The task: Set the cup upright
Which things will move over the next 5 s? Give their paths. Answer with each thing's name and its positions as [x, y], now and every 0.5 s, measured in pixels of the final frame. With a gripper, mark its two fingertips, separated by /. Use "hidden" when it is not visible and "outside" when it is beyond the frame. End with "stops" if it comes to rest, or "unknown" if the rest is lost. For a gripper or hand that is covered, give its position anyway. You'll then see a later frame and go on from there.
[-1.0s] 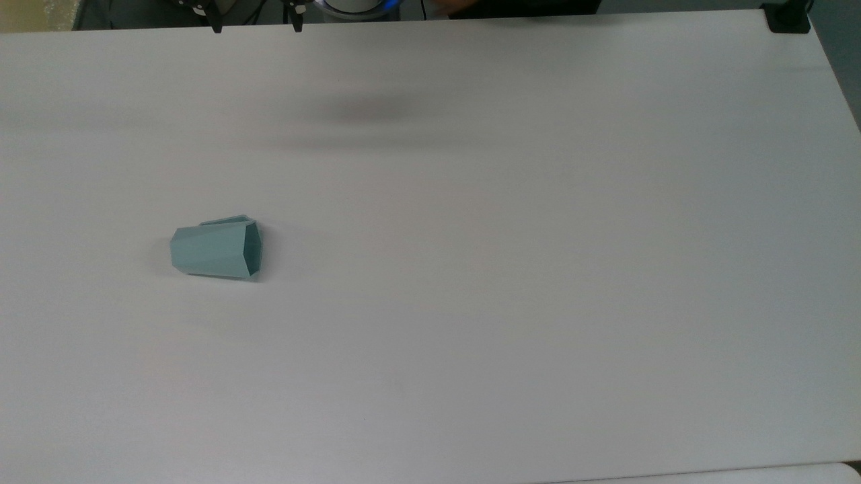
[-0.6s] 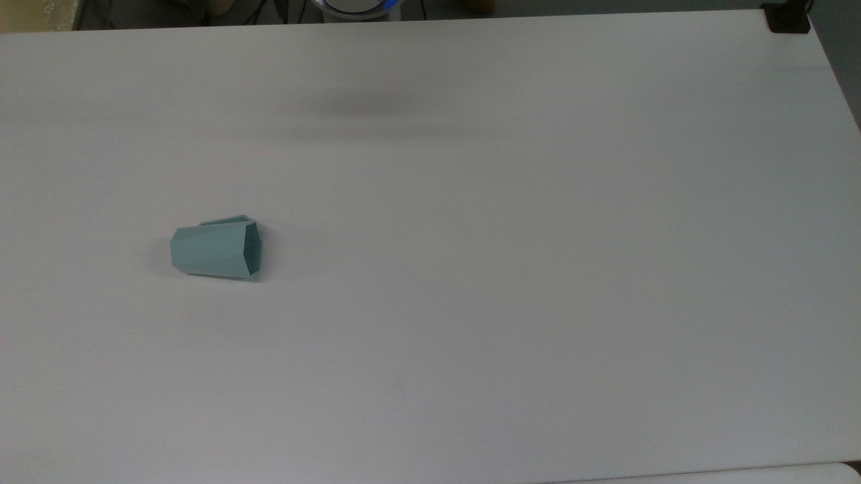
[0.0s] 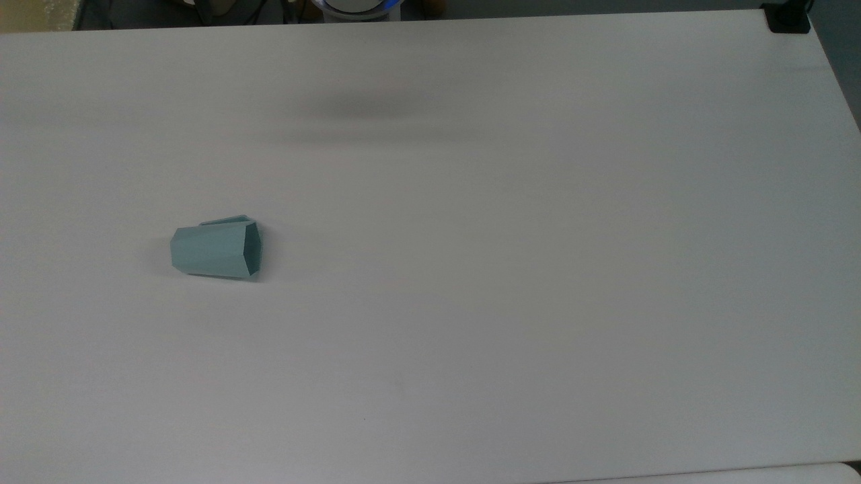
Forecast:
black two-finger gripper: [206, 24]/[287, 23] [242, 102]/[326, 115] [251, 135]/[327, 162] [266, 172]/[329, 200] [268, 200]/[321, 224] [249, 208]/[299, 236] [232, 213]/[279, 241] [212, 217]/[258, 244] [202, 223]/[246, 248] [205, 235]/[232, 249] [206, 242]/[219, 249]

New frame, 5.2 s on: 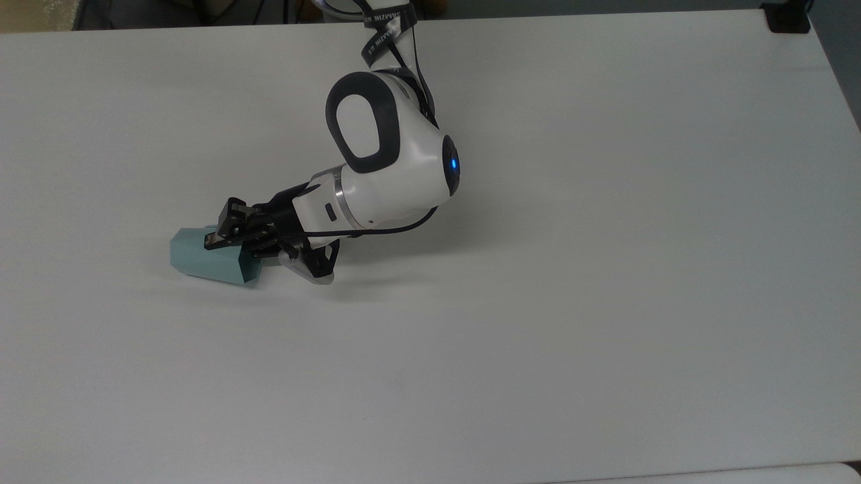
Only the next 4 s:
teal hexagonal cup: [217, 254] [231, 242] [260, 185] [310, 156] [345, 169] [366, 188] stops
black two-finger gripper: [206, 243]/[215, 249] [211, 230]/[219, 235] [225, 174]/[235, 178] [273, 149]/[283, 153] [311, 165]/[320, 167] [335, 186]/[343, 188] [329, 183]/[360, 198] [306, 151]/[366, 172] [284, 124]/[353, 145]

